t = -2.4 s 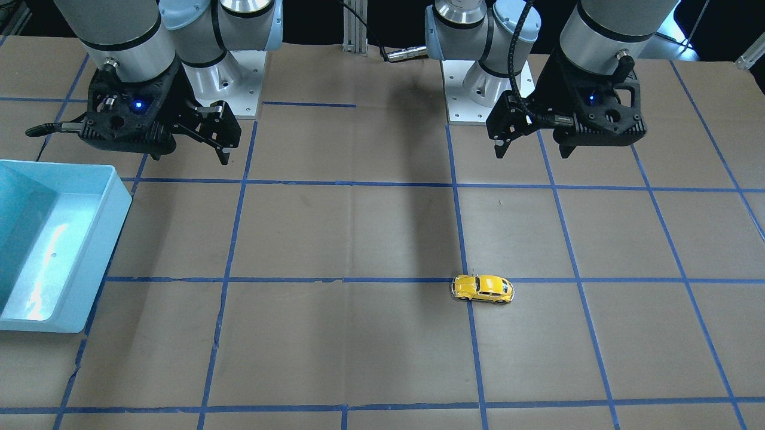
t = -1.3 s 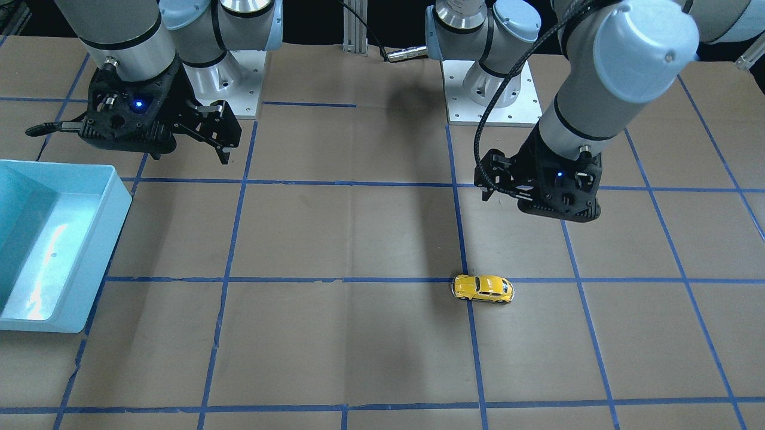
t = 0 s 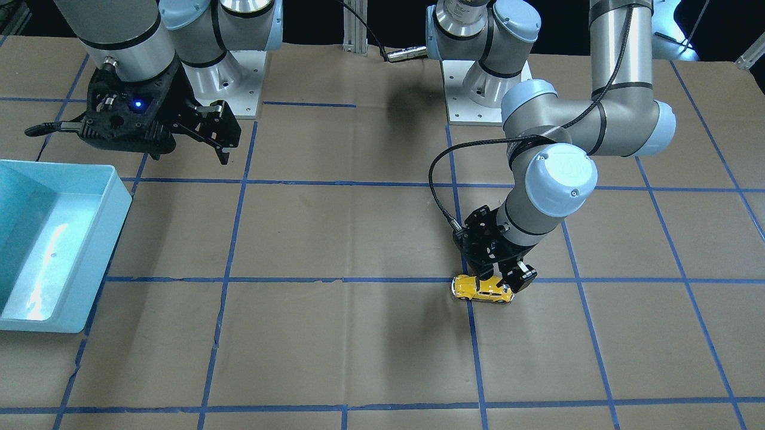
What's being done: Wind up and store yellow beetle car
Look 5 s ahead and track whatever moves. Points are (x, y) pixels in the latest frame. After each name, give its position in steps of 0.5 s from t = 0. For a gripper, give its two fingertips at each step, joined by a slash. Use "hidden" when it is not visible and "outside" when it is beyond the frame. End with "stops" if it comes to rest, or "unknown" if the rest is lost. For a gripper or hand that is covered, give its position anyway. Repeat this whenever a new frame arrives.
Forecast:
yellow beetle toy car: (483, 288) (483, 288) (483, 288) (479, 287) (472, 286) (465, 285) (461, 285) (463, 285) (468, 285) (472, 285) (478, 285)
robot's left gripper: (500, 281)/(472, 243) (485, 296)/(474, 256) (480, 302)/(475, 263) (480, 301)/(477, 267) (481, 294)/(479, 276) (474, 290)/(471, 274) (459, 289)/(457, 272) (466, 291)/(463, 274) (469, 290)/(466, 274) (471, 290)/(468, 273) (478, 290)/(475, 274)

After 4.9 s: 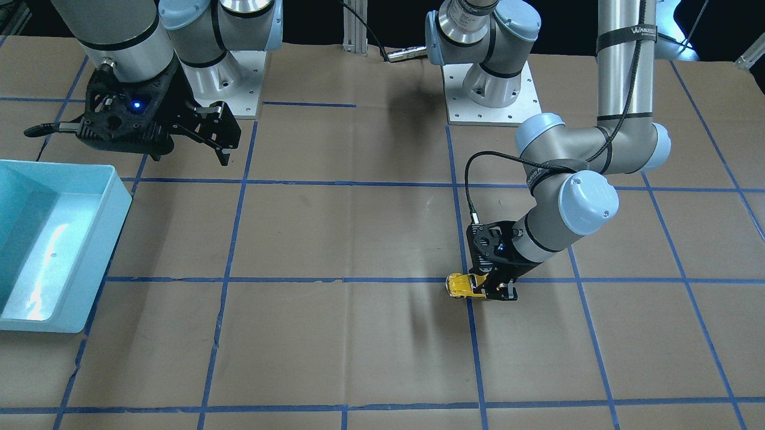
yellow beetle toy car: (476, 285) (483, 285) (491, 285) (498, 285) (504, 285) (509, 284) (512, 282) (516, 281) (520, 281) (524, 281) (527, 280)
robot's left gripper: (476, 290)/(472, 273) (488, 290)/(484, 274) (491, 291)/(488, 274) (498, 291)/(495, 274) (503, 290)/(500, 273) (508, 290)/(504, 273) (511, 285)/(507, 269) (513, 285)/(509, 269) (513, 285)/(509, 269) (523, 284)/(519, 268) (525, 284)/(520, 268)

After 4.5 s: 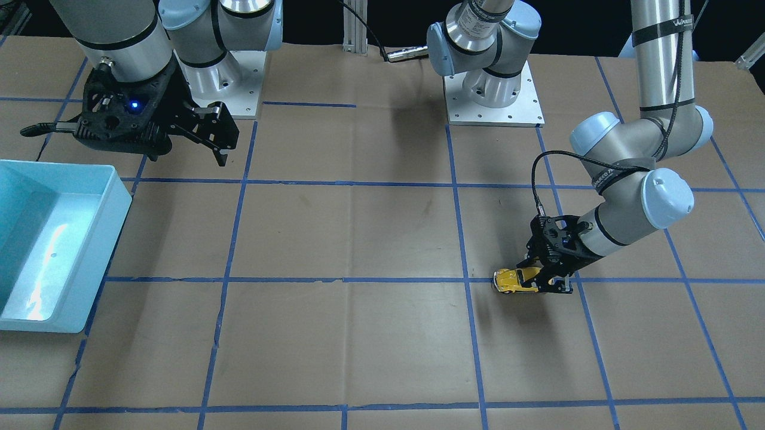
yellow beetle toy car: (524, 281) (527, 280) (530, 280) (534, 279) (542, 278) (551, 276) (536, 276) (471, 278) (365, 283) (223, 291) (141, 294)
robot's left gripper: (523, 284)/(519, 268) (524, 284)/(520, 268) (529, 284)/(525, 268) (532, 284)/(527, 267) (543, 281)/(538, 265) (551, 279)/(546, 263) (556, 283)/(549, 260) (568, 290)/(555, 251) (584, 274)/(560, 234) (564, 234)/(525, 200) (534, 195)/(483, 174)

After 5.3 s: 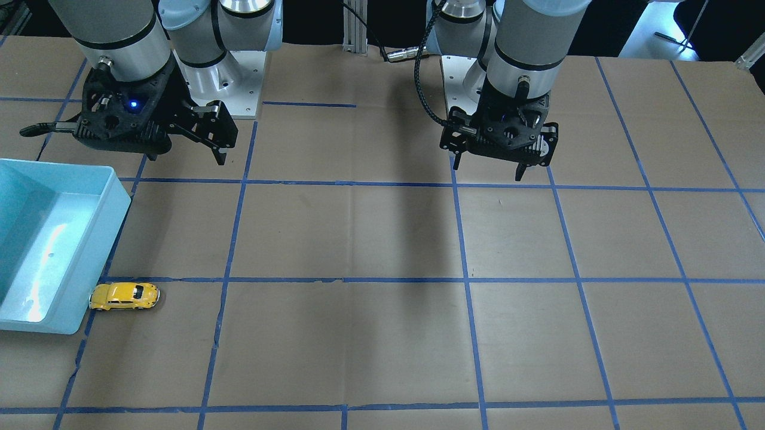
robot's left gripper: (516, 178)/(460, 167) (526, 165)/(468, 164) (541, 168)/(484, 170) (543, 165)/(487, 170) (533, 157)/(479, 162) (533, 161)/(478, 165) stops
robot's right gripper: (220, 159)/(158, 155) (218, 157)/(154, 168) (179, 163)/(122, 196) (161, 170)/(108, 207) (153, 189)/(109, 233) (139, 230)/(111, 276) (135, 259)/(116, 303) (131, 266)/(117, 308) (131, 271)/(118, 306) (130, 280)/(122, 300) (141, 284)/(131, 305)

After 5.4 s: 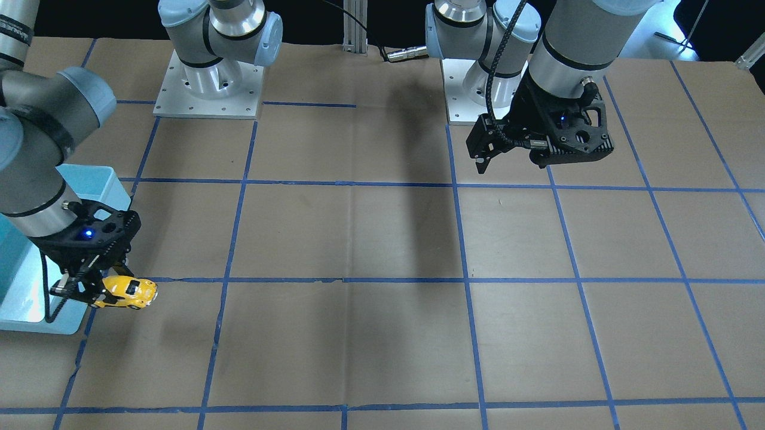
yellow beetle toy car: (122, 291) (86, 261) (49, 231) (38, 220) (50, 227) (49, 234) stops
robot's right gripper: (113, 272)/(94, 294) (34, 239)/(4, 254) (33, 217)/(7, 220) (41, 219)/(20, 214) (53, 229)/(34, 223) (51, 234)/(28, 227) (25, 230)/outside (44, 200)/outside (172, 169)/(101, 175) (222, 150)/(157, 154) (226, 147)/(162, 148)

